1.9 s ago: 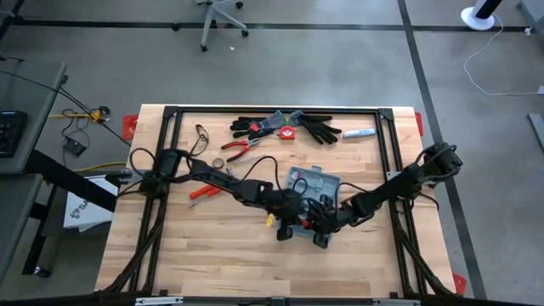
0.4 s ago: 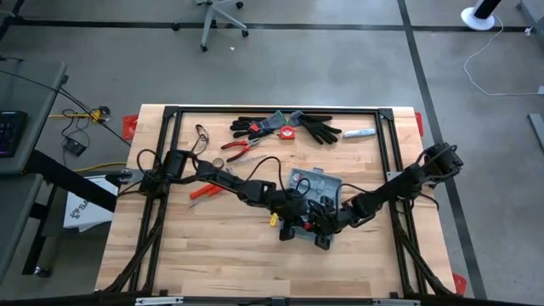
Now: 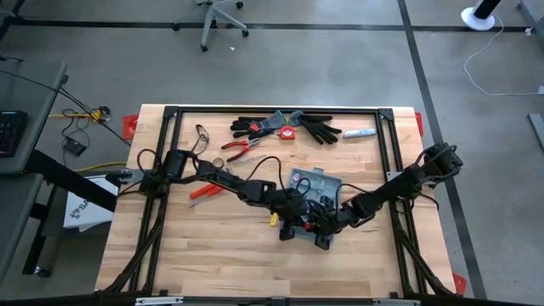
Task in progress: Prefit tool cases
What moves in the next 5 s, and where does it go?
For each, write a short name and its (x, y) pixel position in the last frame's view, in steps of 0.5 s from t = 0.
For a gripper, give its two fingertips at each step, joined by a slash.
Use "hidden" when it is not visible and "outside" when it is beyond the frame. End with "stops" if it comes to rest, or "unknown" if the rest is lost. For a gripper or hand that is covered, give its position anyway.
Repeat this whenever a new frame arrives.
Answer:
grey plastic tool case: (309, 204) (311, 205) (311, 205) (311, 205) (311, 204) (312, 204) (313, 203) (308, 201) (302, 198) stops
red bit holder: (308, 226) hidden (309, 228) (309, 227) (310, 227) (311, 226) (312, 224) (308, 221) (305, 219) stops
robot's left gripper: (302, 227)/(302, 227) (303, 227)/(303, 227) (302, 227)/(302, 227) (303, 226)/(303, 226) (301, 229)/(301, 229) (302, 216)/(302, 216) (281, 212)/(281, 212) (277, 219)/(277, 219) (274, 221)/(274, 221) (272, 224)/(272, 224) (259, 213)/(259, 213)
robot's right gripper: (307, 229)/(308, 222) (305, 226)/(306, 219) (308, 229)/(308, 228) (311, 226)/(311, 226) (312, 229)/(312, 229) (312, 225)/(312, 225) (318, 218)/(318, 218) (341, 224)/(341, 224) (332, 220)/(332, 220) (327, 211)/(327, 211) (329, 215)/(329, 215)

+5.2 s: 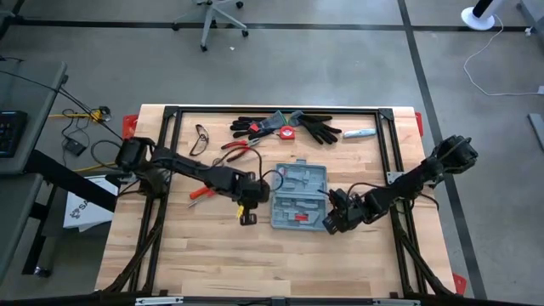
red bit holder: hidden (258, 198) (258, 198) (258, 198) (258, 198) (260, 199) (268, 204) (276, 210) (283, 214) stops
robot's left gripper: (257, 203)/(257, 203) (259, 186)/(259, 192) (260, 190)/(259, 200) (257, 192)/(257, 201) (256, 196)/(255, 201) (256, 195)/(256, 198) (259, 194)/(259, 198) (276, 207)/(276, 211) (282, 213)/(282, 217) stops
robot's right gripper: (329, 215)/(329, 215) (329, 216)/(329, 216) (329, 215)/(329, 215) (329, 215)/(329, 215) (329, 215)/(329, 215) (329, 215)/(329, 215) (331, 213)/(331, 213) (324, 211)/(324, 211) (316, 204)/(316, 204) (314, 203)/(314, 203) (311, 206)/(311, 206)

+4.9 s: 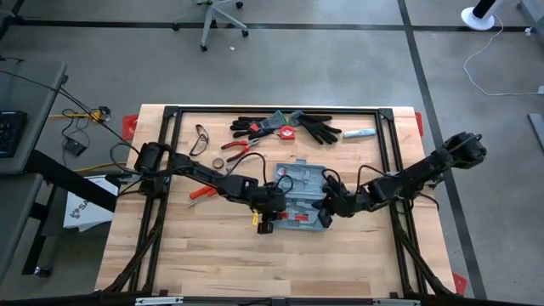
robot's right gripper: (312, 205)/(312, 205) (302, 212)/(302, 212) (287, 220)/(287, 220) (288, 219)/(288, 219) (288, 215)/(288, 215) (285, 211)/(285, 211) (281, 210)/(281, 210) stops

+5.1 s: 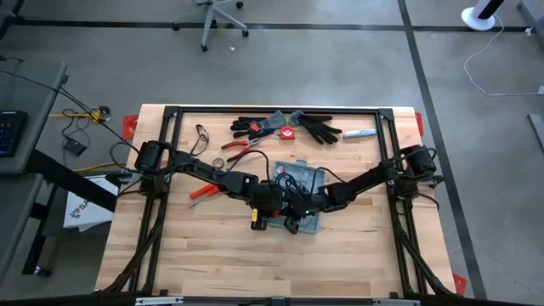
robot's left gripper: (273, 211)/(273, 214) (274, 211)/(273, 214) (273, 211)/(273, 215) (275, 207)/(274, 217) (278, 193)/(279, 203) (276, 183)/(278, 191) (274, 145)/(277, 151) (262, 127)/(265, 132) (249, 113)/(252, 117) (251, 121)/(254, 126) (249, 124)/(253, 130)
robot's right gripper: (280, 213)/(280, 213) (278, 213)/(278, 213) (279, 215)/(279, 215) (280, 214)/(280, 214) (281, 213)/(281, 213) (315, 188)/(315, 188) (324, 179)/(324, 179) (318, 170)/(318, 170) (321, 148)/(321, 148) (323, 143)/(323, 143) (325, 140)/(325, 140)

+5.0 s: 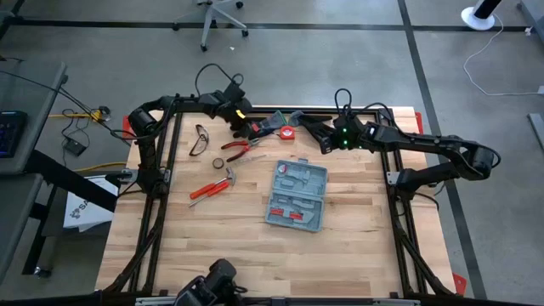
robot's left gripper: (249, 124)/(253, 130) (251, 127)/(255, 131) (251, 124)/(255, 129) (253, 130)/(257, 134) (253, 131)/(257, 135) (255, 130)/(256, 131) (255, 130)/(255, 130) (256, 129)/(257, 129) (253, 125)/(256, 129) (256, 127)/(259, 131) (261, 132)/(264, 136)
robot's right gripper: (325, 140)/(325, 140) (325, 140)/(325, 140) (325, 140)/(325, 140) (325, 140)/(325, 140) (325, 140)/(325, 140) (325, 140)/(325, 140) (325, 140)/(325, 140) (314, 143)/(314, 143) (272, 136)/(272, 136) (267, 131)/(267, 131) (274, 137)/(274, 137)

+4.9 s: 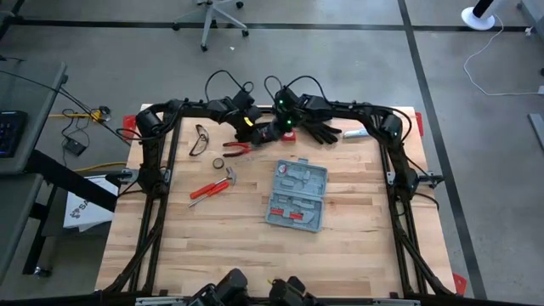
black and grey work glove with red tag: (261, 132) (263, 132) (264, 131) (264, 131) (263, 131) (260, 135) (257, 141) stops
red-handled pliers: (241, 150) (241, 150) (241, 150) (241, 150) (242, 152) (242, 160) (238, 172) stops
robot's left gripper: (260, 134)/(264, 138) (262, 120)/(265, 124) (254, 124)/(257, 128) (252, 120)/(255, 124) (244, 139)/(247, 143) (246, 150)/(248, 155) (245, 151)/(247, 155) (256, 139)/(259, 143) (250, 143)/(253, 147) (250, 141)/(252, 142) (253, 140)/(255, 142)
robot's right gripper: (271, 134)/(271, 134) (283, 141)/(283, 141) (299, 152)/(299, 152) (289, 135)/(289, 135) (278, 133)/(278, 133) (280, 135)/(280, 135) (279, 142)/(279, 142) (269, 144)/(269, 144) (264, 146)/(264, 146) (265, 148)/(265, 148) (267, 151)/(267, 151)

